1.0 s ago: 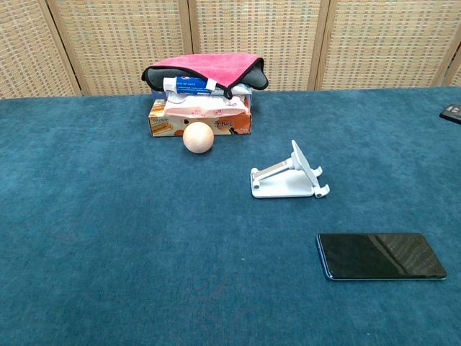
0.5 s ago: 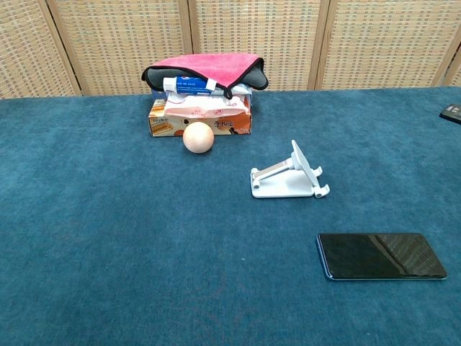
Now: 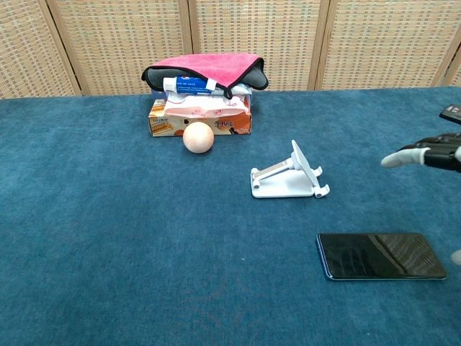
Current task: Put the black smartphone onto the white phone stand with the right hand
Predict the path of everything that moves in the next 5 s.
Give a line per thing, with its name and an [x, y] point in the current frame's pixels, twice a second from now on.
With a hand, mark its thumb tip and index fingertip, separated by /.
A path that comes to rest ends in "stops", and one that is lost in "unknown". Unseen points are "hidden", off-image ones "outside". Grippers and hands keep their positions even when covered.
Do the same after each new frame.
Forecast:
black smartphone: [381, 256] [381, 256] [381, 256] [381, 256] [379, 252] [373, 244] [366, 179] [348, 131] [311, 131] [289, 136] [291, 143]
right robot hand: [452, 257]/[382, 164] [373, 291]/[319, 213] [357, 296]/[310, 225] [355, 289]/[314, 227] [350, 282]/[314, 225] [345, 268]/[311, 211] [341, 186]/[319, 134] [329, 123]/[317, 78] [294, 125]/[282, 80] [272, 134]/[257, 89] [273, 143]/[257, 99]

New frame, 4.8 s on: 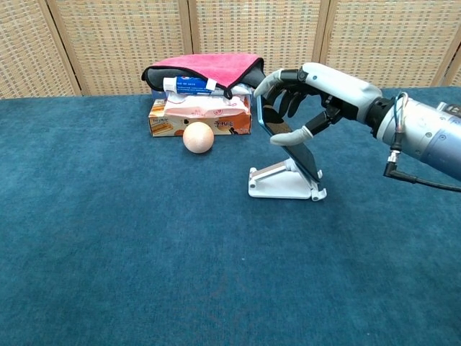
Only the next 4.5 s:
black smartphone: [290, 140] [292, 149] [295, 150] [296, 149] [291, 144] [285, 144] [283, 148] [283, 152] stops
white phone stand: [287, 177] [285, 177] [284, 177] [282, 177] [278, 177] [276, 177] stops
right robot hand: [272, 140]/[255, 95] [276, 149]/[260, 105] [279, 149]/[264, 107] [279, 147]/[265, 105] [274, 138]/[264, 97] [268, 136]/[260, 95] [266, 142]/[257, 101] [268, 153]/[255, 92] [327, 150]/[306, 71] [385, 142]/[357, 58]

